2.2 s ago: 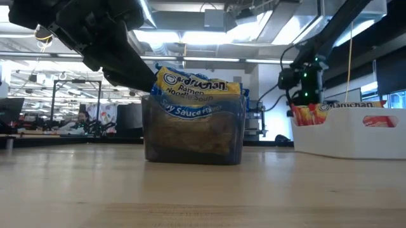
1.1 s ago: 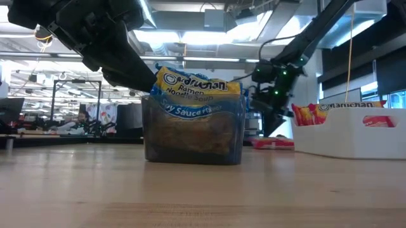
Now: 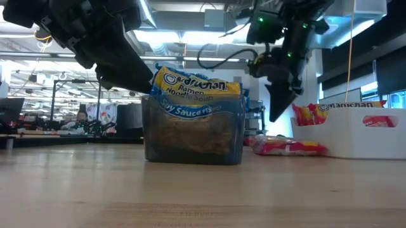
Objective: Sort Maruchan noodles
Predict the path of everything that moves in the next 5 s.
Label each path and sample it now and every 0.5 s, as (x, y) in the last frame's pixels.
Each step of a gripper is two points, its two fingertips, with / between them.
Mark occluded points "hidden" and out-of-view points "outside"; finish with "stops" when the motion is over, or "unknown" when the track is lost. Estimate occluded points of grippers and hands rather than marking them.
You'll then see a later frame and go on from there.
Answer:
red Maruchan ramen packet: (287, 146) (291, 147) (320, 153) (327, 154) (335, 156) (347, 159) (367, 164) (387, 170) hidden (403, 175) (396, 149)
left gripper: (159, 89)/(153, 93) (124, 81)/(115, 83) (100, 86)/(90, 88) (184, 47)/(169, 36) (211, 56)/(212, 21) (230, 81)/(248, 27) (299, 111)/(322, 67) (368, 141)/(396, 108) (395, 194)/(363, 167) (405, 191)/(365, 181) (375, 168)/(346, 170)
right gripper: (271, 122)/(275, 120) (280, 135)/(284, 134) (339, 142)/(343, 139) (365, 124)/(370, 121) (350, 130)/(357, 128) (337, 141)/(347, 140) (364, 143)/(375, 142) (390, 144)/(403, 143) outside outside outside

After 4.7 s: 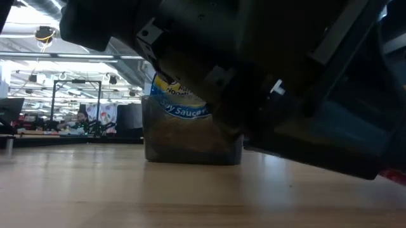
red Maruchan ramen packet: (403, 175) (391, 131) (380, 87) (368, 44) (363, 68) (362, 74) (362, 81) (360, 89) (353, 100) (360, 110) (367, 117)
white plastic bin: hidden hidden hidden (348, 133) (335, 133) (331, 133) (328, 133) (324, 134) (324, 134) (333, 134) (348, 133)
red Maruchan ramen packet: hidden hidden hidden (355, 124) (349, 125) (347, 126) (344, 127) (341, 127) (338, 127) (345, 126) (351, 125)
red Maruchan ramen packet: hidden hidden hidden (328, 125) (323, 126) (322, 126) (320, 127) (318, 127) (314, 127) (319, 127) (325, 126)
left gripper: (405, 174)/(374, 174) (354, 164)/(327, 167) (301, 153)/(280, 161) (249, 143)/(233, 155) (251, 141)/(232, 154) (248, 142)/(230, 155) (245, 144)/(229, 156) (244, 145)/(228, 156) (248, 141)/(231, 155) (248, 141)/(229, 156) (251, 138)/(228, 155)
right gripper: outside outside outside (367, 47)/(376, 46) (357, 80)/(364, 77) (359, 85)/(365, 82) (361, 90)/(367, 87) (361, 96)/(366, 93) (356, 107)/(361, 104) (366, 120)/(368, 117) (373, 123)/(369, 121)

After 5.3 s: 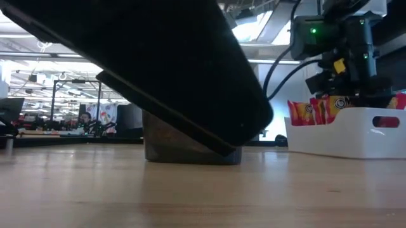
red Maruchan ramen packet: (367, 124) (368, 124) (368, 124) (364, 124) (349, 125) (349, 125) (350, 125) (358, 124) (361, 124) stops
white plastic bin: (348, 133) (348, 133) (348, 133) (345, 133) (332, 134) (332, 134) (334, 134) (350, 134) (355, 134) stops
red Maruchan ramen packet: (349, 125) (349, 125) (349, 125) (347, 126) (339, 126) (339, 126) (340, 126) (349, 126) stops
red Maruchan ramen packet: (324, 126) (324, 126) (324, 126) (323, 126) (316, 127) (316, 127) (317, 127) (327, 127) stops
left gripper: (259, 129)/(229, 151) (255, 131)/(226, 152) (256, 131)/(228, 151) (252, 126)/(227, 149) (251, 128)/(226, 150) (255, 130)/(228, 151) (257, 129)/(229, 151) (257, 129)/(229, 151) (256, 129)/(229, 151) (217, 75)/(197, 92) (161, 4)/(147, 19)
right gripper: (374, 129)/(367, 126) (381, 97)/(357, 97) (405, 73)/(390, 71) (401, 109)/(382, 109) (383, 117)/(366, 113) (379, 124)/(362, 119) (373, 127)/(365, 123) (371, 127)/(366, 124) (381, 124)/(368, 119) (366, 85)/(353, 74) (335, 32)/(336, 23)

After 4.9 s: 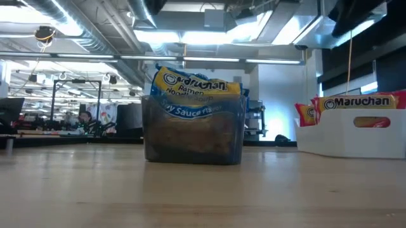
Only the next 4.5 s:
left gripper: (164, 2)/(154, 13) (151, 15)/(117, 45) (126, 33)/(95, 64) (114, 49)/(83, 79) (105, 49)/(77, 80) (101, 49)/(77, 81) (98, 50)/(77, 81) stops
right gripper: (338, 35)/(332, 18) (325, 20)/(349, 43) (329, 22)/(351, 54) (332, 28)/(354, 63) (330, 44)/(354, 73) (337, 41)/(353, 75) (343, 38)/(351, 77) stops

